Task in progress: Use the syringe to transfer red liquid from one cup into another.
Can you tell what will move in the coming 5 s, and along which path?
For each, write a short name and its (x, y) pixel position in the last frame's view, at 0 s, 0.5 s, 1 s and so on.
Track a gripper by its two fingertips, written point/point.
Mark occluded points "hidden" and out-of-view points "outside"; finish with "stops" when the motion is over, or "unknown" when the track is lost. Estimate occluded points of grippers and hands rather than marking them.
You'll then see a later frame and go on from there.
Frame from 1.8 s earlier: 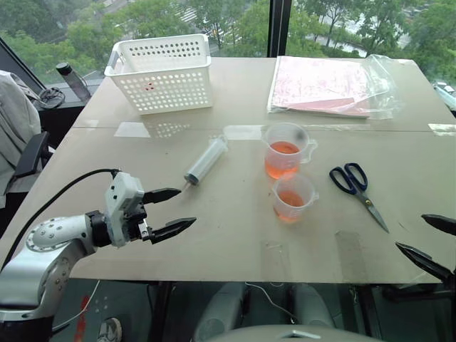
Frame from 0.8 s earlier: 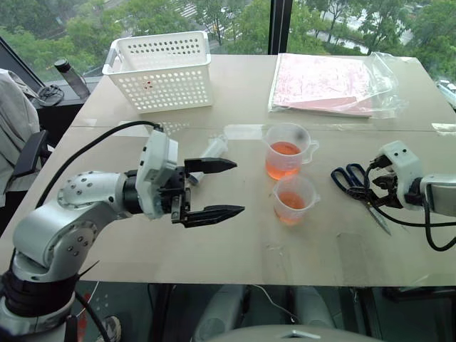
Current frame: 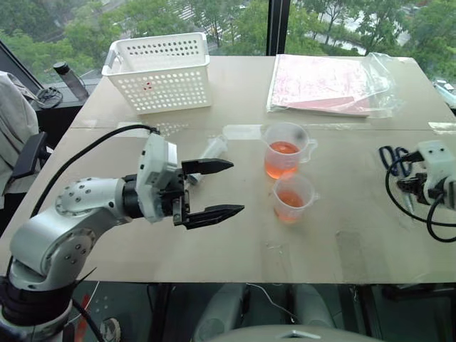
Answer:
clear plastic syringe: (206, 161) (206, 161) (206, 161) (214, 142) (236, 94) (257, 47) (288, 82) (300, 109) (304, 113) (306, 115) (302, 116)
left gripper: (234, 165)/(245, 207) (224, 160)/(231, 187) (214, 156)/(218, 167) (219, 133)/(224, 138) (238, 93)/(249, 97) (257, 54)/(274, 56) (287, 84)/(301, 92) (299, 107)/(309, 119) (302, 111)/(312, 125) (304, 115)/(314, 128) (301, 116)/(310, 129)
right gripper: (403, 180)/(397, 185) (372, 162)/(362, 186) (342, 145)/(327, 188) (337, 137)/(318, 182) (345, 129)/(321, 168) (354, 121)/(324, 153) (370, 93)/(333, 116) (365, 81)/(327, 98) (348, 80)/(320, 92) (333, 76)/(321, 83) (323, 77)/(317, 83)

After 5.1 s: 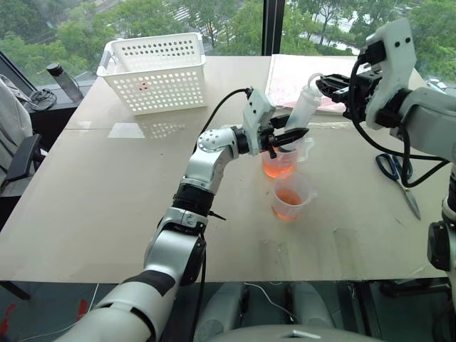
clear plastic syringe: (301, 116) (300, 117) (299, 118) (298, 120) (298, 121) (301, 118) (302, 118) (308, 115) (299, 93) (292, 64) (308, 108)
left gripper: (300, 116)/(309, 130) (299, 117)/(308, 131) (298, 118)/(306, 132) (297, 119)/(306, 134) (297, 121)/(306, 135) (299, 121)/(307, 135) (299, 120)/(307, 135) (306, 119)/(314, 133) (296, 98)/(308, 110) (290, 73)/(305, 81) (304, 117)/(316, 134)
right gripper: (321, 77)/(316, 83) (319, 78)/(314, 84) (317, 79)/(312, 85) (317, 80)/(312, 87) (319, 82)/(315, 87) (325, 77)/(320, 82) (326, 76)/(321, 81) (351, 62)/(328, 74) (372, 100)/(344, 130) (386, 150)/(356, 188) (394, 180)/(365, 220)

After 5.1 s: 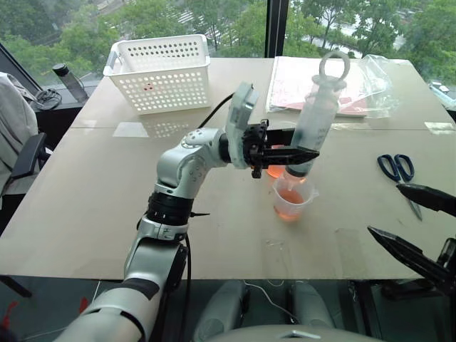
clear plastic syringe: (314, 124) (316, 155) (314, 159) (315, 159) (311, 163) (311, 166) (320, 153) (324, 147) (327, 153) (384, 135) (364, 160)
left gripper: (309, 133)/(320, 154) (312, 159)/(319, 180) (312, 161)/(319, 182) (313, 161)/(320, 181) (310, 163)/(317, 183) (311, 166)/(318, 184) (318, 153)/(327, 171) (322, 146)/(331, 167) (319, 147)/(326, 174) (275, 137)/(279, 180) (260, 152)/(269, 195)
right gripper: (396, 186)/(367, 227) (379, 147)/(347, 184) (356, 117)/(330, 141) (346, 119)/(334, 126) (327, 125)/(319, 133) (328, 130)/(318, 141) (340, 128)/(311, 162) (335, 131)/(309, 150) (331, 140)/(308, 149) (383, 123)/(367, 125) (360, 147)/(350, 152)

